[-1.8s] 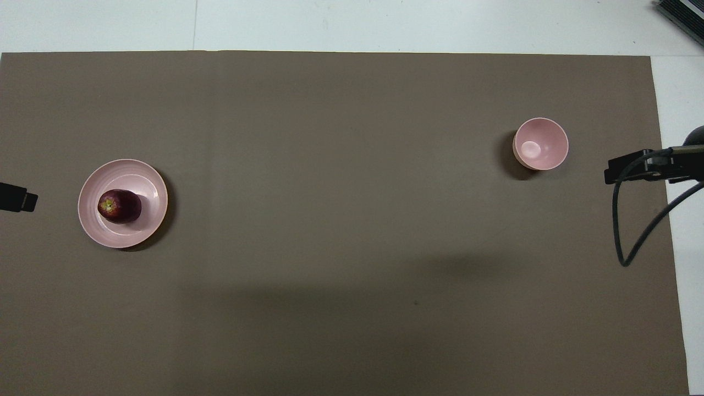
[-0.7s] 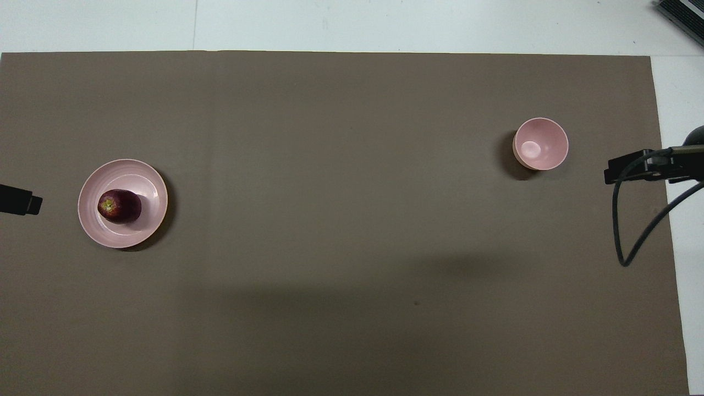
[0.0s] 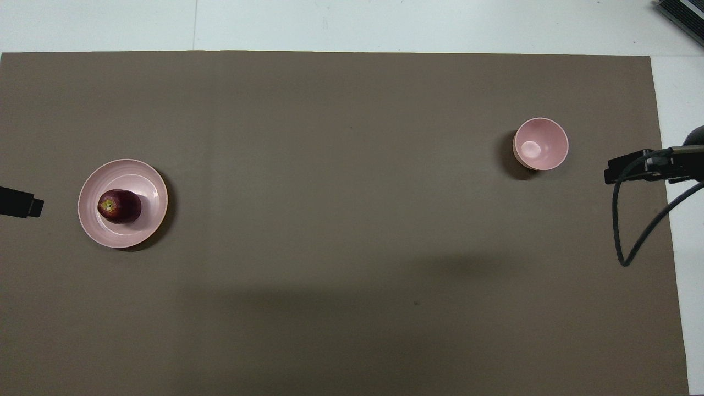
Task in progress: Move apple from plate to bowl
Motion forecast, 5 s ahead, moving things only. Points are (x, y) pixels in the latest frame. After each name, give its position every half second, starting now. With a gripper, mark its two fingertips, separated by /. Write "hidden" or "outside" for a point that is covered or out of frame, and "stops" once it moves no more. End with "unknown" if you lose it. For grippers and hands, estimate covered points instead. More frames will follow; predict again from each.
dark red apple: (120, 206) (120, 206) (120, 206) (120, 206) (120, 206) (120, 206) (120, 206) (120, 206) (119, 206) (115, 192) (133, 184)
robot's left gripper: (34, 208)/outside (40, 208)/outside (7, 207)/outside (4, 206)/outside (53, 197)/outside (105, 204)/(56, 198) (127, 210)/(83, 205) (129, 199)/(87, 194) (130, 207)/(95, 203) (125, 195)/(94, 191) (139, 184)/(108, 182)
robot's right gripper: (670, 176)/(610, 177) (670, 176)/(610, 177) (670, 176)/(610, 177) (670, 176)/(610, 177) (670, 176)/(610, 177) (670, 176)/(610, 177) (670, 176)/(610, 177) (659, 179)/(600, 178) (606, 183)/(552, 179) (557, 171)/(510, 168) (511, 190)/(471, 173)

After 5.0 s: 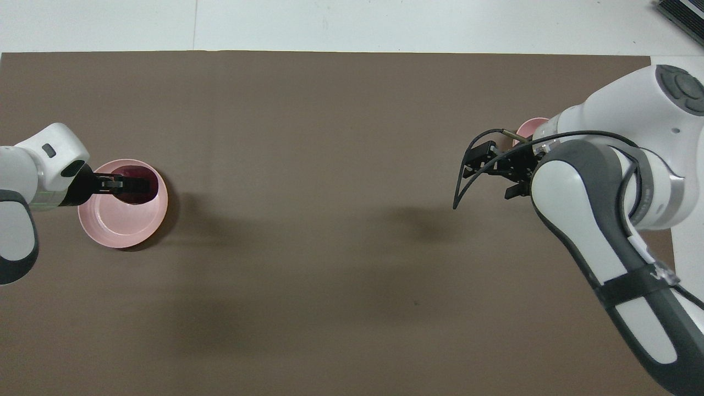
dark red apple: (135, 184) (199, 180) (240, 168) (286, 161) (313, 165) (326, 175) (327, 176) (329, 178) (333, 176) (362, 168) (423, 163)
robot's left gripper: (144, 184)/(113, 183) (204, 177)/(182, 182) (240, 162)/(225, 174) (284, 147)/(274, 163) (309, 155)/(297, 170) (324, 168)/(310, 182) (326, 170)/(312, 184) (328, 172)/(314, 185) (331, 177)/(307, 189) (323, 184)/(293, 190) (264, 203)/(230, 200)
robot's right gripper: (505, 193)/(467, 174) (443, 210)/(415, 173) (411, 209)/(394, 162) (369, 206)/(365, 156) (343, 210)/(343, 161) (337, 194)/(336, 143) (328, 199)/(324, 148) (323, 199)/(318, 157) (324, 197)/(318, 156) (360, 187)/(351, 147) (428, 173)/(408, 144)

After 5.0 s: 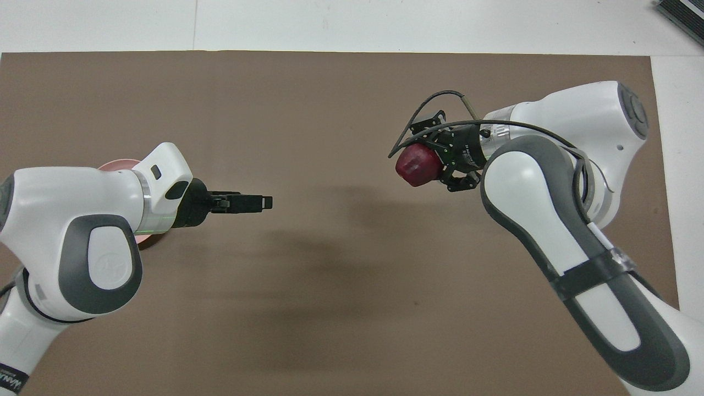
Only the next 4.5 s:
dark red apple: (420, 164) (475, 153) (526, 127) (533, 134) (536, 141) stops
robot's left gripper: (267, 201)/(234, 199) (181, 203)/(138, 191) (92, 194)/(31, 180) (47, 184)/outside (48, 184)/outside (44, 188)/outside (45, 188)/outside stops
robot's right gripper: (425, 174)/(406, 144) (484, 151)/(455, 138) (536, 119)/(504, 124) (556, 120)/(524, 128) (551, 127)/(514, 137) (564, 122)/(525, 133) (597, 137)/(554, 146) (654, 162)/(599, 161) (672, 192)/(614, 187) (675, 171)/(616, 171)

